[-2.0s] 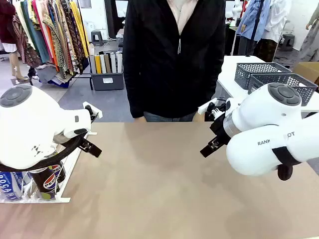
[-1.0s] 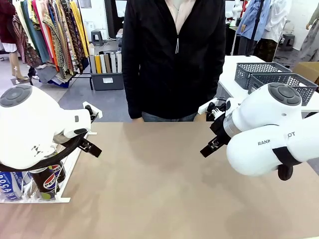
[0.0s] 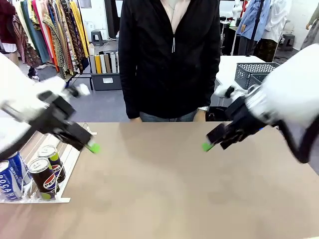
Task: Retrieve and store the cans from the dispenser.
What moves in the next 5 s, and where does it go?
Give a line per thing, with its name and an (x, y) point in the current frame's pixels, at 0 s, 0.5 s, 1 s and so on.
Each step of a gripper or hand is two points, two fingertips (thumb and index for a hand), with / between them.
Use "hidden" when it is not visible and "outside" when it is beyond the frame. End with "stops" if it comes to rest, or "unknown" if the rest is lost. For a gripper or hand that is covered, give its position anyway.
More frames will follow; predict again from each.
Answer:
gray perforated plastic basket: (282, 90) (282, 90) (282, 90) (285, 90) (291, 91) (281, 125) (271, 140) (260, 150) stops
hand on the left: (141, 128)/(138, 134) (143, 130)/(139, 136) (192, 118)/(190, 124) (257, 92)/(260, 98) (268, 83)/(278, 91) (243, 100)/(247, 110) (232, 108)/(232, 121) (223, 113)/(222, 129) (169, 113)/(171, 120) (143, 128)/(140, 134) (155, 126)/(152, 133)
hand on the right: (194, 121)/(198, 127) (198, 118)/(203, 121) (222, 88)/(233, 93) (251, 73)/(253, 79) (260, 74)/(261, 80) (271, 95)/(278, 96) (267, 105)/(275, 107) (259, 113)/(267, 116) (209, 117)/(215, 121) (194, 121)/(198, 128) (213, 121)/(216, 127)
robot's left gripper: (102, 156)/(89, 151) outside outside outside outside outside outside outside (12, 166)/outside (15, 174)/outside (18, 174)/outside
robot's right gripper: (219, 149)/(201, 151) (290, 99)/(289, 79) outside outside outside stops

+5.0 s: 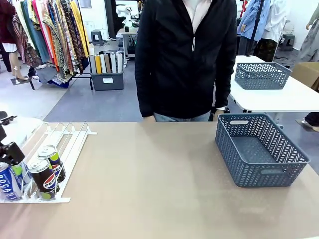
blue Pocari Sweat can: (7, 180) (8, 181) (7, 179) (2, 154) hidden hidden (86, 130) (134, 153) (155, 166) stops
blue Pocari Sweat can: (16, 167) (16, 167) (16, 168) (9, 179) stops
hand on the left: (155, 126)/(152, 133) (155, 132)/(152, 138) (143, 131)/(140, 137) (137, 132)/(134, 138) (137, 131)/(134, 137) (139, 130)/(136, 136) (139, 129)/(136, 135) stops
hand on the right: (213, 121)/(216, 127) (216, 123)/(219, 129) (206, 124)/(208, 130) (193, 124)/(196, 130) stops
robot's left gripper: (18, 174)/outside (13, 175)/outside (12, 175)/outside outside outside outside (37, 117)/(24, 118) (155, 157)/(143, 151) (160, 166)/(150, 159) (159, 167)/(148, 159) (165, 160)/(146, 148)

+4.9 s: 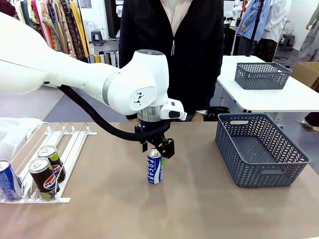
blue Pocari Sweat can: (155, 166) (155, 166) (155, 166) (178, 143) (219, 125) (251, 126) (254, 131) stops
hand on the left: (139, 129)/(136, 135) (136, 122)/(132, 128) (158, 132)/(149, 142) (178, 120)/(174, 131) (220, 112)/(223, 120) (250, 115)/(261, 120) (227, 106)/(228, 114) (153, 117)/(149, 119) (151, 121)/(147, 125) (149, 123)/(146, 128) (148, 125)/(145, 130)
hand on the right: (192, 123)/(195, 129) (193, 123)/(196, 129) (195, 122)/(198, 128) (198, 121)/(202, 126) (204, 120)/(209, 124) (210, 119)/(215, 121) (211, 120)/(215, 124) (212, 123)/(215, 128) (211, 122)/(214, 128) (210, 121)/(214, 126) (209, 120)/(214, 124)
robot's left gripper: (163, 164)/(147, 152) (143, 130)/(125, 122) (7, 113)/(2, 120) outside outside outside outside outside outside (16, 169)/outside (22, 177)/outside

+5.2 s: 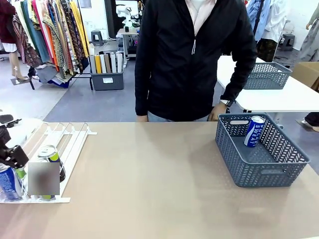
hand on the right: (209, 120)/(214, 123) (197, 122)/(201, 128) (201, 122)/(205, 128) stops
robot's left gripper: (21, 177)/outside (20, 178)/outside (14, 181)/outside (13, 182)/outside (13, 181)/outside (18, 177)/outside (15, 168)/outside (13, 168)/outside (16, 175)/outside (12, 177)/outside (10, 172)/outside

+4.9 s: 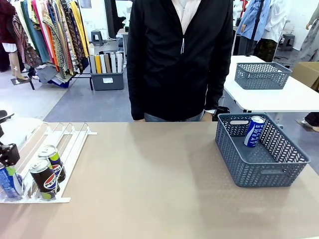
blue Pocari Sweat can: (7, 179) hidden hidden hidden (134, 134) (159, 152) (156, 159) stops
hand on the left: (146, 129)/(142, 135) (146, 129)/(142, 135) (146, 129)/(142, 135) (146, 129)/(142, 135) (146, 129)/(142, 135) (145, 129)/(142, 135) (145, 129)/(141, 135) (145, 128)/(141, 134) (144, 128)/(141, 134) (153, 114)/(151, 117) (162, 133)/(157, 142)
robot's left gripper: (11, 175)/outside outside outside outside (123, 126)/(109, 122) (164, 154)/(153, 147) (162, 161)/(151, 153) (164, 159)/(149, 149) (163, 143)/(144, 133) (83, 103)/(67, 111) outside

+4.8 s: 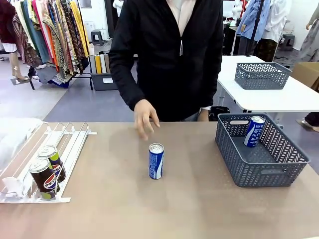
gray perforated plastic basket: (260, 150) (260, 150) (260, 150) (260, 150) (260, 150) (260, 150) (260, 150) (259, 149) (258, 148) (268, 124) (276, 99)
blue Pocari Sweat can: (254, 131) (254, 131) (254, 131) (254, 132) (255, 132) (255, 132) (255, 132) (253, 131) (252, 130) (255, 111) (256, 92)
blue Pocari Sweat can: (156, 161) (159, 160) (214, 138) (236, 130) (237, 130) (237, 130) (237, 130) (236, 129) (235, 128) (243, 112) (252, 95)
hand on the left: (159, 126)/(153, 133) (166, 143)/(164, 154) (220, 123)/(224, 129) (216, 117)/(219, 120) (172, 119)/(171, 123) (149, 122)/(145, 126) (156, 125)/(152, 131) (182, 121)/(181, 132) (209, 116)/(210, 132) (236, 101)/(243, 115) (256, 88)/(266, 96)
hand on the right: (198, 121)/(203, 126) (199, 119)/(204, 123) (203, 119)/(208, 122) (206, 119)/(211, 122) (209, 120)/(213, 125) (212, 121)/(216, 126) (215, 121)/(218, 125) (231, 117)/(236, 119) (248, 113)/(253, 113) (250, 95)/(256, 95) (246, 79)/(251, 81)
robot's left gripper: outside outside outside outside outside (34, 148)/(1, 157) (33, 147)/(0, 157) (50, 150)/(21, 157) (59, 163)/(30, 169) (59, 168)/(30, 174) (57, 168)/(28, 174)

